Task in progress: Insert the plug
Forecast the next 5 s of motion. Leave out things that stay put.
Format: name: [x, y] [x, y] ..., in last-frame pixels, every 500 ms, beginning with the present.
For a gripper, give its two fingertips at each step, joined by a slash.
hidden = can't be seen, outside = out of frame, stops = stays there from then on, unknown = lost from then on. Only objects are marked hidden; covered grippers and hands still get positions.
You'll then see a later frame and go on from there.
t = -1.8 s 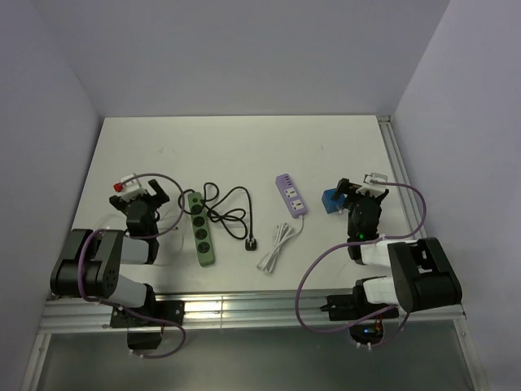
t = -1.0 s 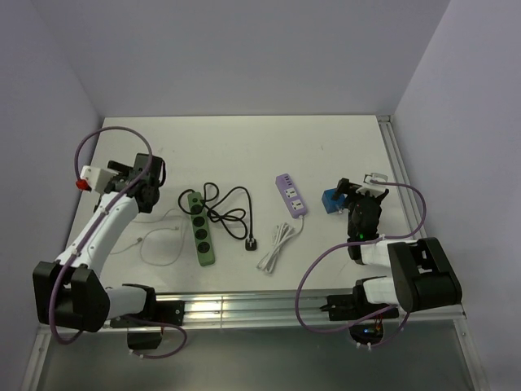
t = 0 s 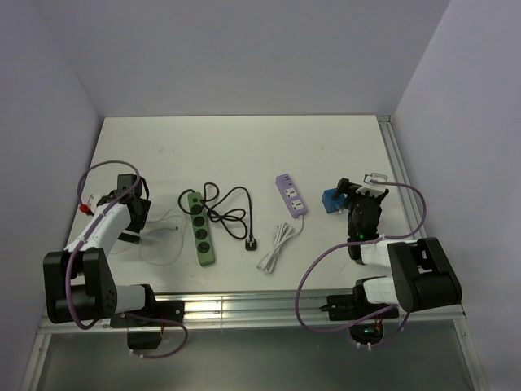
thin white USB cable: [159, 234] [159, 234] [159, 234] [159, 233] [159, 230] [164, 224] [175, 220] [193, 217] [203, 216] [204, 215] [205, 212]
robot's left gripper: [134, 238]/[142, 214] [130, 252]/[132, 232] [130, 247]/[130, 238] [128, 240]/[128, 240] [122, 217]/[122, 217] [137, 186]/[137, 186] [193, 169]/[193, 169] [238, 178]/[238, 178] [257, 194]/[257, 194] [256, 194]/[256, 194] [251, 193]/[251, 193]
robot's right gripper: [342, 180]/[367, 187] [342, 180]/[367, 187] [342, 180]/[367, 187] [342, 180]/[367, 187] [342, 180]/[367, 187] [344, 174]/[371, 181] [329, 155]/[354, 161] [294, 181]/[309, 179] [264, 190]/[271, 187] [257, 181]/[264, 183] [251, 176]/[251, 176]

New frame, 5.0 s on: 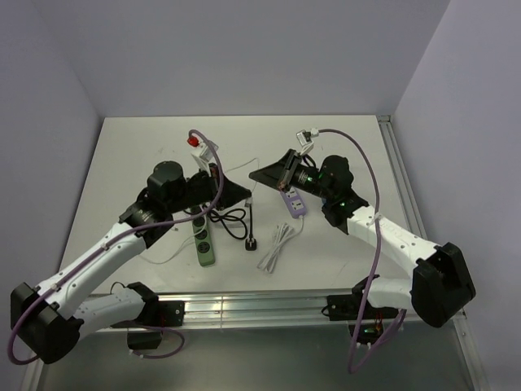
thin white USB cable: [205, 212] [234, 189] [292, 146] [356, 122] [395, 125] [432, 185] [389, 218] [345, 224] [333, 233] stops
robot's left gripper: [249, 192]/[249, 192] [213, 177]/[225, 178] [189, 183]/[202, 180] [191, 183]/[204, 180] [193, 180]/[206, 177] [192, 179]/[204, 176] [209, 176]/[222, 176] [231, 174]/[243, 177] [259, 187]/[271, 197] [271, 192]/[282, 203] [285, 193]/[294, 203]
robot's right gripper: [250, 175]/[250, 175] [254, 135]/[254, 135] [301, 45]/[301, 45] [432, 7]/[432, 7] [454, 0]/[454, 0] outside [407, 44]/[407, 44] [335, 132]/[335, 132] [313, 166]/[313, 166] [308, 172]/[308, 172] [306, 172]/[306, 172]

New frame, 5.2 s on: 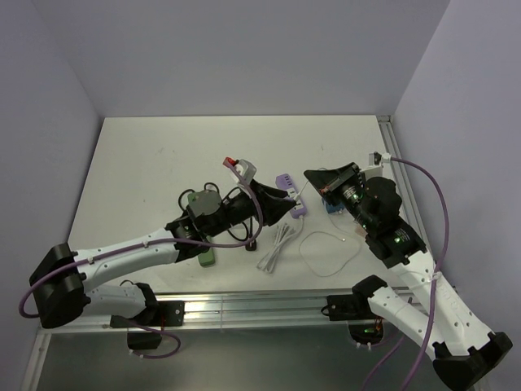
thin white USB cable: [331, 233] [331, 233] [330, 233] [326, 236] [323, 238] stops
robot's left gripper: [287, 193]/[295, 201] [291, 197]/[295, 201] [290, 196]/[290, 196] [268, 194]/[268, 194] [260, 229]/[260, 229] [261, 227]/[261, 227] [263, 222]/[263, 222] [270, 215]/[270, 215] [272, 208]/[272, 208] stops
robot's right gripper: [307, 172]/[307, 172] [307, 171]/[307, 171] [300, 170]/[307, 178] [291, 200]/[301, 195] [290, 214]/[295, 201] [276, 230]/[277, 220] [268, 227]/[269, 214] [272, 220]/[273, 206] [273, 205]/[276, 199] [274, 199]/[277, 197] [273, 197]/[273, 197]

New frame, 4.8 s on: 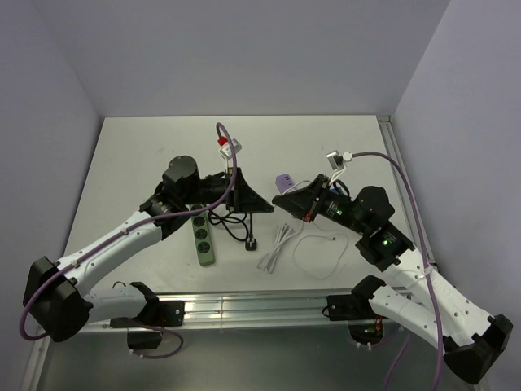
thin white USB cable: [319, 236] [321, 235] [325, 236] [329, 237] [329, 237] [342, 242] [342, 241] [336, 238] [333, 236] stops
robot's left gripper: [272, 209]/[272, 209] [266, 207]/[273, 208] [242, 202]/[252, 201] [260, 220]/[260, 220] [270, 234]/[270, 234] [298, 257]/[298, 257] [287, 248]/[292, 248] [229, 220]/[243, 217] [198, 222]/[213, 217] [196, 224]/[209, 220] [197, 225]/[209, 221]
robot's right gripper: [273, 198]/[274, 197] [278, 190]/[278, 190] [302, 181]/[302, 181] [309, 176]/[309, 176] [322, 172]/[322, 172] [328, 177]/[328, 177] [321, 177]/[321, 177] [295, 172]/[295, 172] [292, 179]/[292, 179] stops

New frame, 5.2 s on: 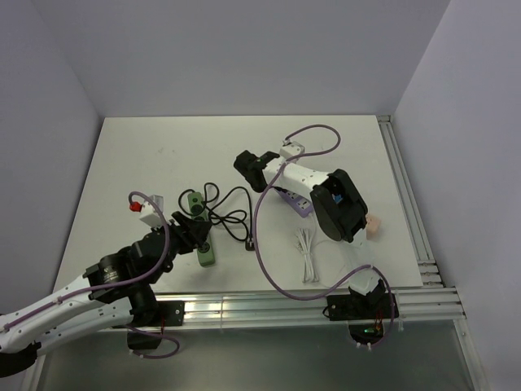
purple power strip: [292, 197] [292, 197] [291, 198] [290, 200] [287, 203] [284, 206] stops
robot's left gripper: [197, 226]/[209, 222] [197, 225]/[209, 222] [197, 225]/[209, 221] [197, 226]/[209, 222] [196, 225]/[207, 222] [194, 226]/[205, 223] [194, 227]/[205, 224] [195, 228]/[207, 224] [194, 228]/[207, 224] [186, 224]/[199, 219] [189, 224]/[203, 220]
robot's right gripper: [292, 178]/[292, 178] [294, 179]/[294, 179] [295, 179]/[295, 179] [293, 182]/[293, 182] [297, 185]/[297, 185] [294, 194]/[294, 194] [294, 195]/[294, 195] [285, 195]/[292, 198] [270, 199]/[286, 204] [264, 204]/[283, 208] [310, 177]/[329, 188]

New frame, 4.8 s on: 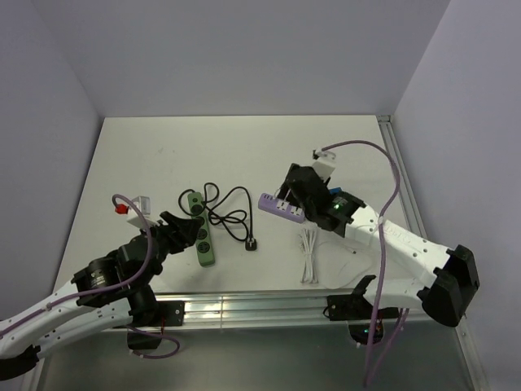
green power strip's black cord with plug: [224, 213] [224, 213] [224, 213] [224, 213] [224, 213] [224, 213] [223, 214] [218, 212] [217, 198] [222, 196] [229, 198]
robot's left gripper: [187, 223]/[200, 219] [190, 224]/[204, 220] [197, 231]/[212, 227] [195, 242]/[210, 235] [178, 259]/[191, 249] [171, 249]/[182, 238] [168, 249]/[178, 237] [168, 250]/[179, 238] [170, 246]/[179, 236] [175, 242]/[184, 233] [176, 243]/[185, 234]
robot's right gripper: [284, 186]/[302, 192] [331, 175]/[354, 191] [327, 188]/[350, 200] [297, 177]/[320, 183] [218, 166]/[236, 168] [201, 187]/[215, 189] [197, 202]/[199, 202] [186, 197]/[186, 197] [195, 162]/[195, 162] [223, 160]/[223, 160] [228, 164]/[232, 166]

